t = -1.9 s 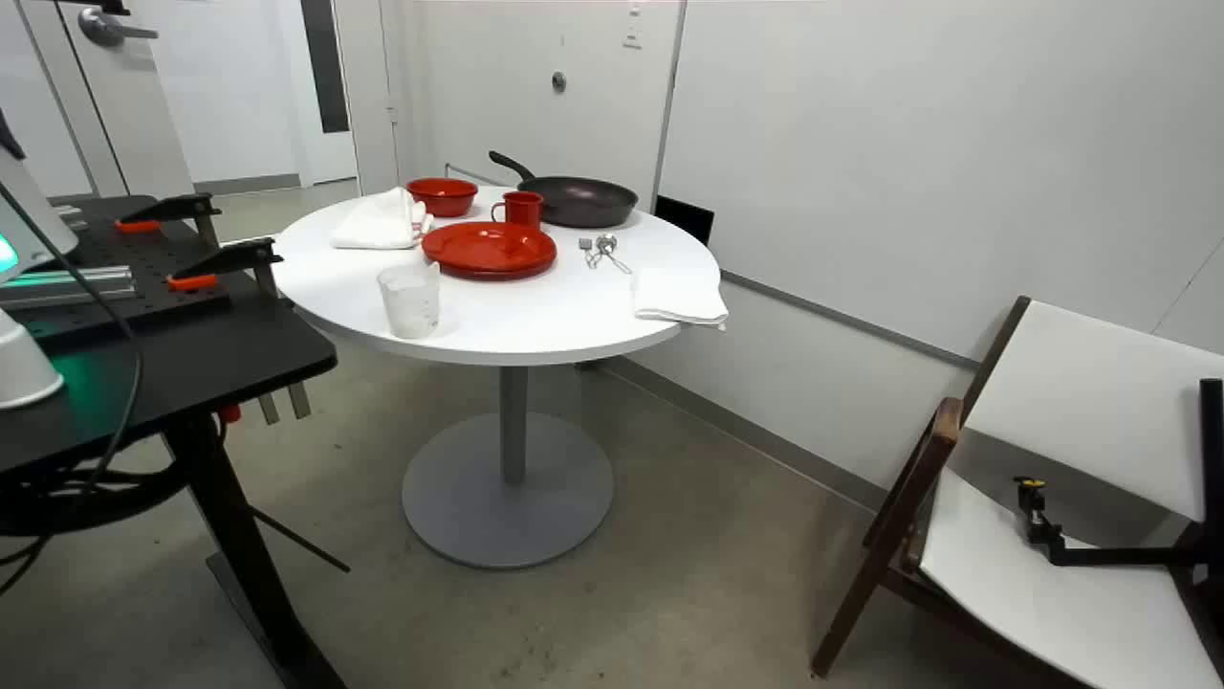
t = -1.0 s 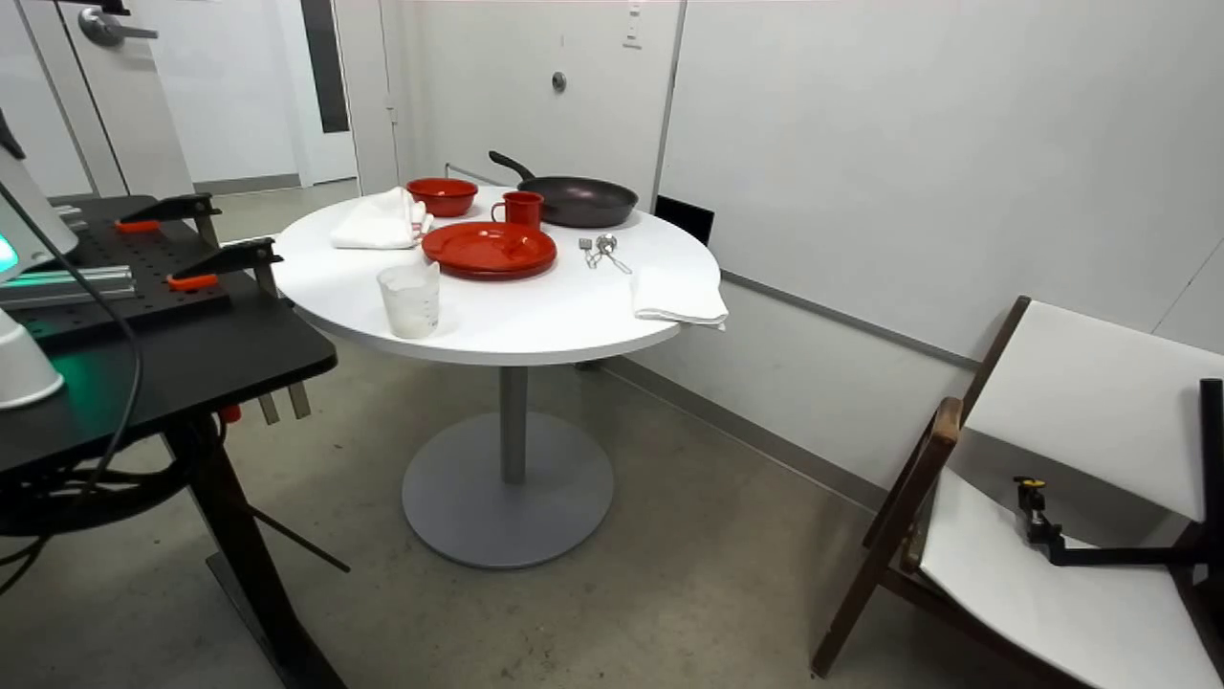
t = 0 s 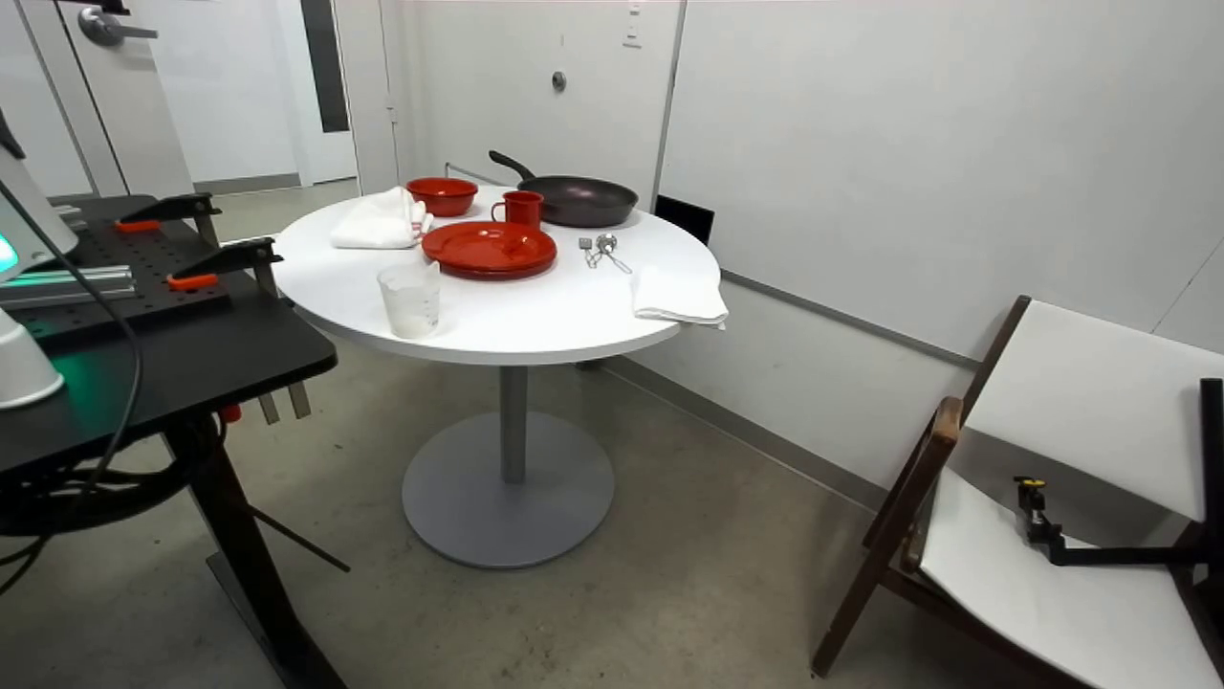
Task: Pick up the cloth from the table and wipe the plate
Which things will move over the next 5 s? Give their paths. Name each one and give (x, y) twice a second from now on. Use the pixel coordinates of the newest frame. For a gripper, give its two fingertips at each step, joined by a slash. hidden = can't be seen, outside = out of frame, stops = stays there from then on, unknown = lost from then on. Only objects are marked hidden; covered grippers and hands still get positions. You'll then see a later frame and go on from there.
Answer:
gripper: outside outside outside (417, 9)/(370, 10) (412, 58)/(372, 58) (375, 91)/(336, 89) (350, 103)/(309, 100) stops

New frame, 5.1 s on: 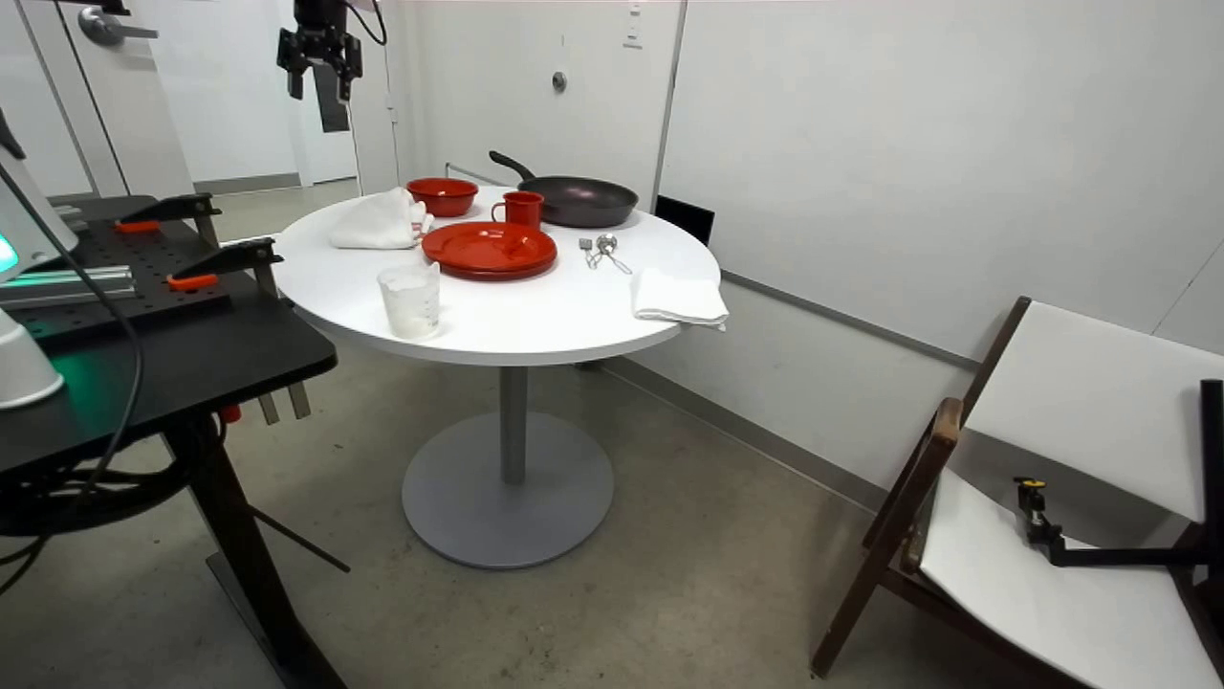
white cloth with red stripes: (382, 222) (382, 222) (382, 222) (382, 222) (382, 222) (382, 222) (382, 224) (380, 226) (379, 228) (379, 225) (387, 186)
gripper: (343, 105)/(302, 101) (344, 139)/(307, 134) (343, 174)/(314, 170) (366, 194)/(341, 192) (386, 206)/(367, 205) (388, 207)/(372, 203) (383, 220)/(371, 215) (382, 228)/(371, 223) (379, 234)/(372, 230) (378, 231)/(376, 230) (389, 187)/(386, 186)

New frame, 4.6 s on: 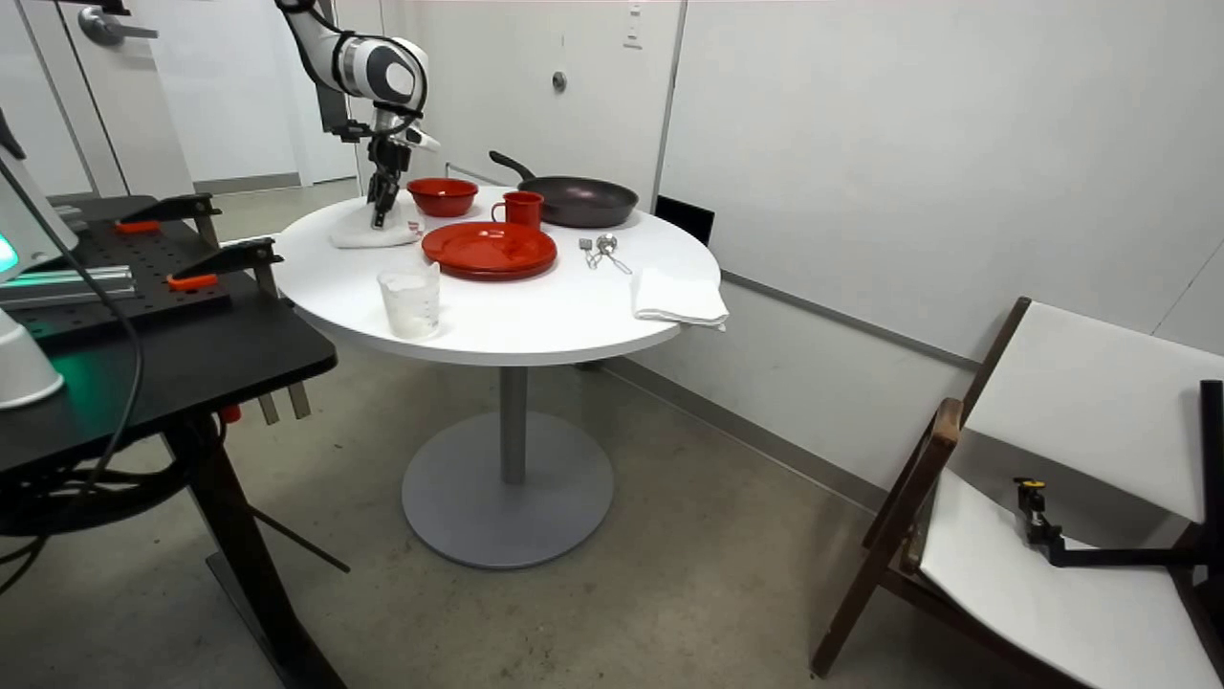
white cloth with red stripes: (379, 224) (389, 177) (400, 130) (424, 129) (450, 137) (464, 164) (469, 187) (469, 197) stops
gripper: (379, 229)/(377, 228) (391, 173)/(389, 172) (400, 127)/(397, 127) (422, 127)/(422, 127) (445, 134)/(446, 134) (461, 159)/(463, 158) (464, 183)/(467, 181) stops

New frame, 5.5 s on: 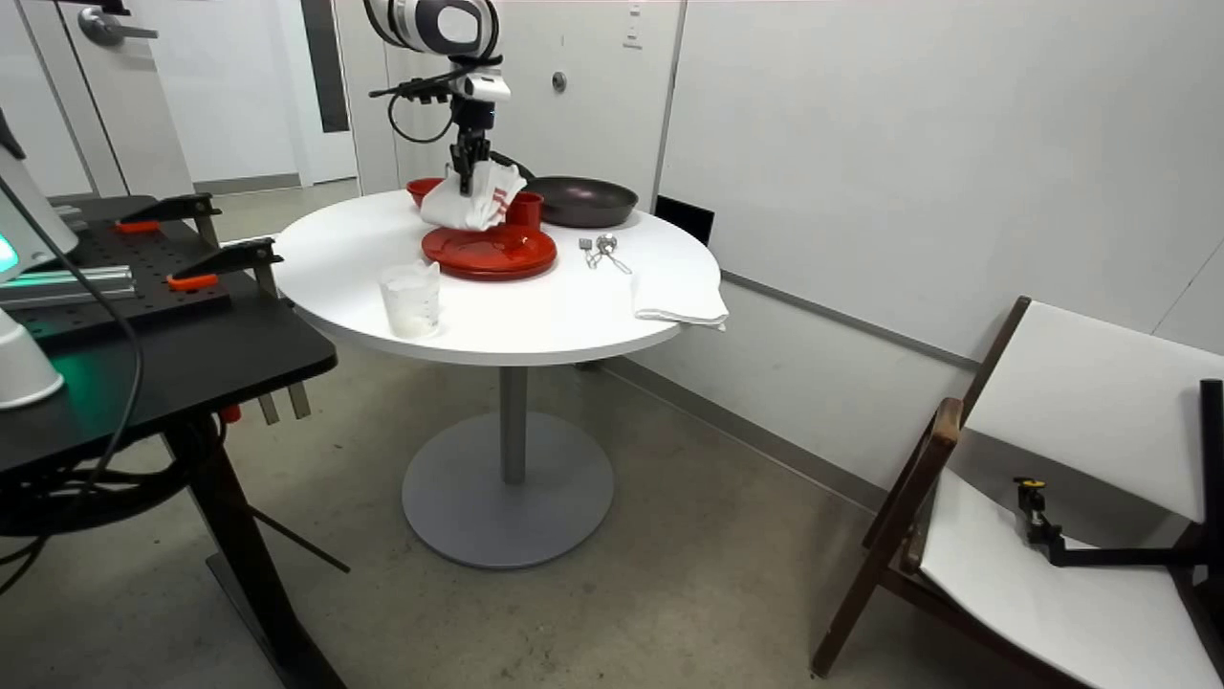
white cloth with red stripes: (472, 201) (494, 227) (497, 237) (512, 233) (517, 228) (502, 227) (496, 230) (501, 236) (508, 239) (520, 235) (517, 228)
gripper: (467, 195)/(471, 193) (489, 224)/(495, 221) (493, 242)/(499, 239) (506, 237)/(512, 233) (524, 230)/(529, 226) (492, 225)/(497, 220) (492, 238)/(497, 234) (498, 245)/(502, 242) (505, 249)/(507, 246) (517, 243)/(518, 240) (511, 232)/(512, 228)

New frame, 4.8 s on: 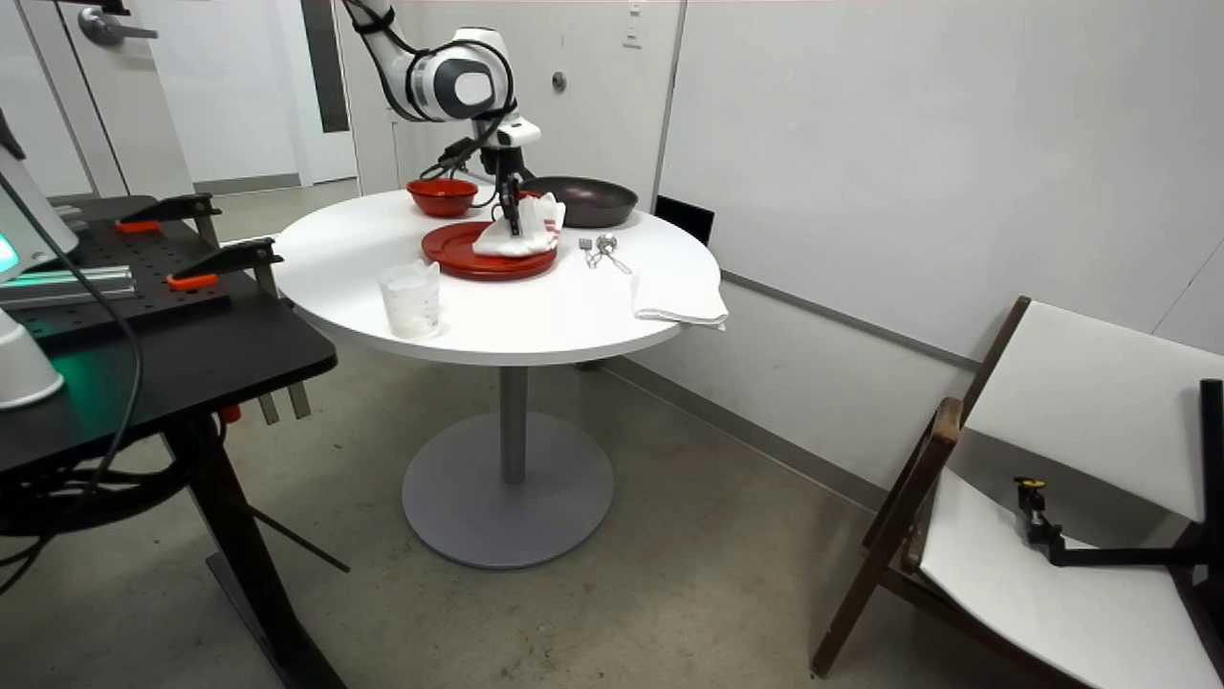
white cloth with red stripes: (522, 230) (509, 225) (505, 224) (512, 232) (514, 238) (503, 243) (491, 242) (481, 238) (482, 229) (509, 230) (519, 236)
gripper: (517, 235)/(518, 232) (501, 228)/(502, 224) (500, 228)/(502, 224) (513, 241)/(514, 237) (513, 246)/(517, 243) (501, 252)/(507, 249) (482, 257)/(489, 255) (471, 248)/(478, 246) (478, 232)/(483, 229) (506, 232)/(510, 228) (521, 242)/(526, 239)

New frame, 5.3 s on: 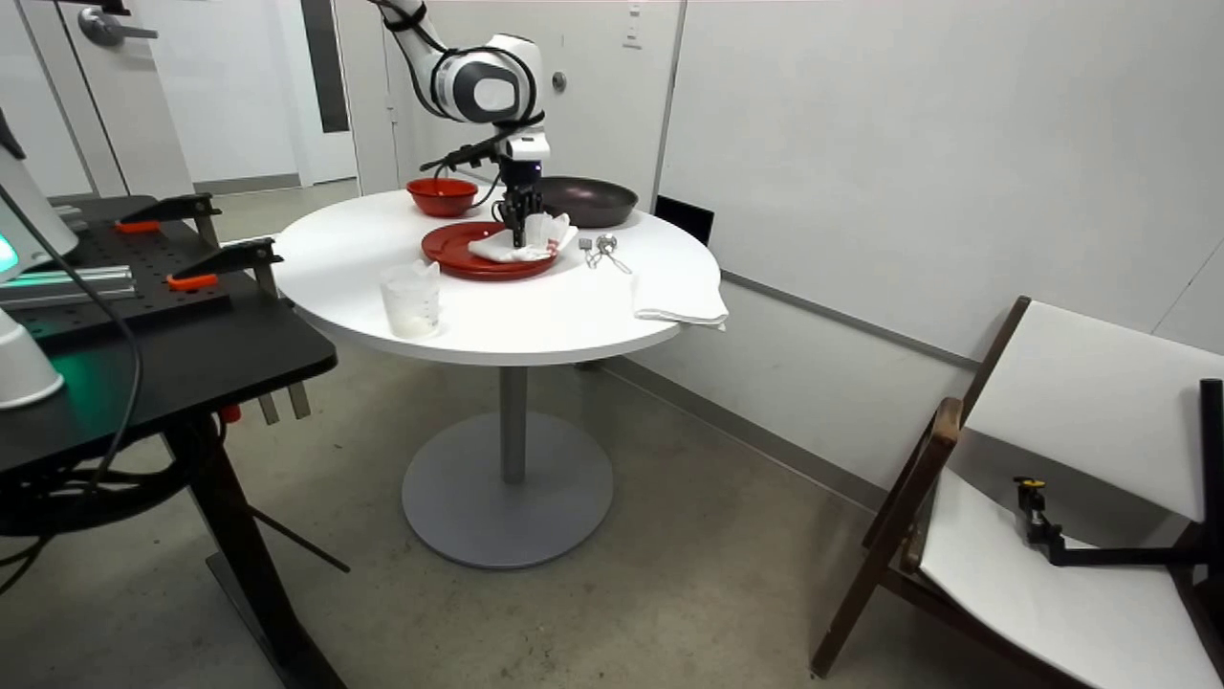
white cloth with red stripes: (524, 239) (510, 243) (493, 245) (502, 242) (514, 228) (513, 218) (517, 221) (524, 229) (523, 234) (518, 238) (513, 243)
gripper: (520, 248)/(525, 245) (505, 252)/(511, 249) (488, 255)/(496, 253) (492, 254)/(499, 252) (510, 228)/(516, 225) (504, 209)/(509, 205) (513, 222)/(518, 218) (521, 234)/(525, 230) (521, 242)/(526, 238) (519, 246)/(525, 242) (512, 253)/(519, 250)

